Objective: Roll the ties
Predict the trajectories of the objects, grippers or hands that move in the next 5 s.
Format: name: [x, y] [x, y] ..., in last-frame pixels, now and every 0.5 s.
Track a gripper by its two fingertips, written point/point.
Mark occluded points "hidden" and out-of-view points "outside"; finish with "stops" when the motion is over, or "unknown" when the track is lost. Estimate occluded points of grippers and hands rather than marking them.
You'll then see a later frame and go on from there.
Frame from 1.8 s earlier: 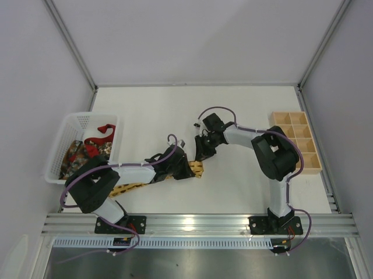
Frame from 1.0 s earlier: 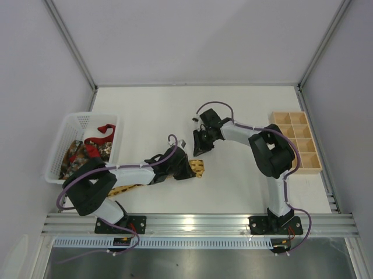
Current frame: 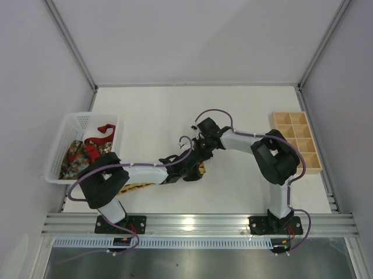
robot's left gripper: [201, 176]/[201, 176] [198, 179]/[198, 179] [201, 176]/[201, 176] [200, 171]/[200, 171] [200, 168]/[204, 169] [191, 142]/[194, 142] [200, 153]/[201, 153] [200, 159]/[202, 159] [202, 160]/[204, 160] [203, 155]/[205, 155] [203, 154]/[206, 155]
robot's right gripper: [193, 164]/[194, 163] [196, 160]/[197, 160] [196, 163]/[197, 163] [196, 162]/[196, 162] [198, 156]/[200, 156] [212, 165]/[217, 165] [210, 183]/[210, 183] [197, 175]/[197, 175] [203, 169]/[203, 169] [212, 176]/[212, 176] [207, 180]/[207, 180]

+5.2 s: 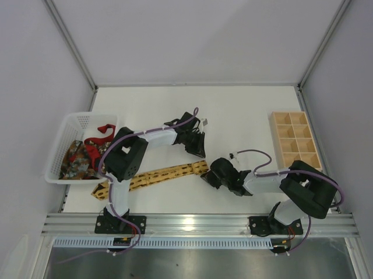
robot's left gripper: [203, 157]/[205, 157] [204, 158]/[204, 158] [204, 158]/[204, 158] [204, 158]/[204, 158] [204, 160]/[204, 160] [200, 154]/[204, 155] [196, 144]/[197, 145] [193, 154]/[193, 154] [198, 160]/[198, 160] [191, 149]/[194, 149] [199, 150]/[199, 150]
robot's right gripper: [202, 176]/[202, 176] [204, 171]/[204, 171] [207, 177]/[207, 177] [206, 169]/[206, 169] [206, 167]/[206, 167] [206, 168]/[206, 168] [205, 168]/[205, 168] [206, 168]/[206, 168] [204, 166]/[204, 166] [205, 168]/[205, 168] [221, 167]/[221, 167]

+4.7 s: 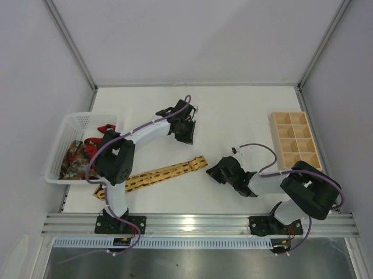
yellow patterned tie: [151, 177] [151, 177] [151, 177] [151, 177] [151, 177] [151, 176] [151, 176] [151, 176] [151, 174] [157, 173] [165, 169]
robot's left gripper: [190, 143]/[192, 143] [204, 158]/[204, 158] [204, 162]/[204, 162] [199, 164]/[199, 164] [194, 163]/[194, 163] [194, 162]/[194, 162] [195, 162]/[195, 162] [194, 162]/[194, 162] [192, 162]/[192, 162] [202, 167]/[202, 167] [210, 170]/[210, 170]
robot's right gripper: [208, 170]/[208, 170] [220, 159]/[223, 160] [207, 160]/[207, 160] [201, 159]/[201, 159] [197, 161]/[197, 161] [197, 159]/[198, 160] [205, 155]/[212, 157] [201, 156]/[205, 157] [197, 158]/[198, 159] [209, 164]/[209, 164] [223, 167]/[223, 167]

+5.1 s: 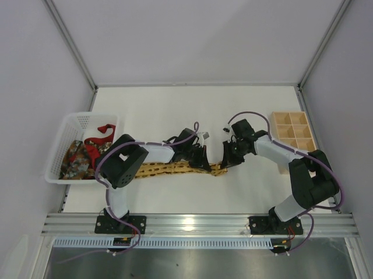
robot's left gripper: [210, 170]/[210, 170] [209, 170]/[209, 170] [203, 173]/[203, 173] [207, 157]/[207, 157] [201, 165]/[201, 165] [212, 160]/[212, 160] [217, 168]/[217, 168] [217, 168]/[217, 168] [212, 170]/[212, 170] [200, 169]/[201, 169] [195, 166]/[195, 166]
robot's right gripper: [223, 168]/[223, 168] [222, 167]/[222, 167] [227, 164]/[227, 164] [227, 165]/[227, 165] [227, 161]/[227, 161] [228, 163]/[228, 163] [227, 164]/[227, 164] [219, 165]/[219, 165] [212, 167]/[212, 167] [206, 168]/[206, 168] [203, 167]/[203, 167]

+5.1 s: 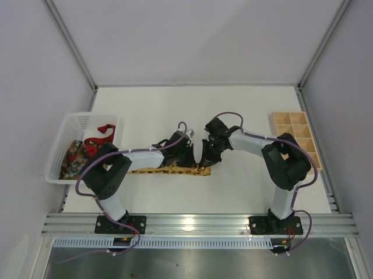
robot's left gripper: [196, 166]/[196, 166] [195, 166]/[195, 166] [195, 166]/[195, 166] [196, 168]/[196, 168] [194, 167]/[194, 167] [201, 164]/[201, 164] [200, 170]/[200, 170] [197, 166]/[197, 166] [197, 166]/[197, 166] [196, 164]/[196, 164] [196, 154]/[197, 154]
robot's right gripper: [201, 167]/[202, 168] [194, 166]/[200, 168] [198, 165]/[201, 167] [201, 165]/[203, 167] [202, 166]/[204, 167] [203, 167]/[203, 167] [208, 163]/[211, 165] [207, 166]/[216, 168] [201, 159]/[209, 160] [200, 160]/[205, 160] [202, 161]/[205, 161]

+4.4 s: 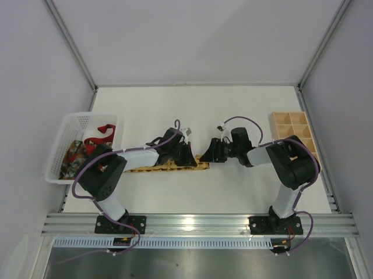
yellow patterned tie: [163, 165] [162, 165] [162, 165] [161, 165] [161, 165] [164, 166] [180, 163] stops
robot's left gripper: [196, 165]/[196, 165] [195, 156]/[197, 156] [195, 159]/[196, 159] [196, 161]/[196, 160] [196, 161]/[196, 161] [200, 162]/[200, 162] [224, 168]/[224, 168] [221, 171]/[222, 171] [215, 172]/[215, 172] [198, 165]/[198, 165] [197, 166]/[197, 166]
robot's right gripper: [200, 160]/[205, 160] [202, 161]/[205, 161] [202, 161]/[205, 161] [200, 161]/[207, 163] [202, 164]/[207, 166] [207, 166]/[207, 166] [228, 170]/[228, 170] [224, 170]/[224, 170] [217, 171]/[217, 171] [214, 171]/[215, 171] [210, 170]/[213, 170]

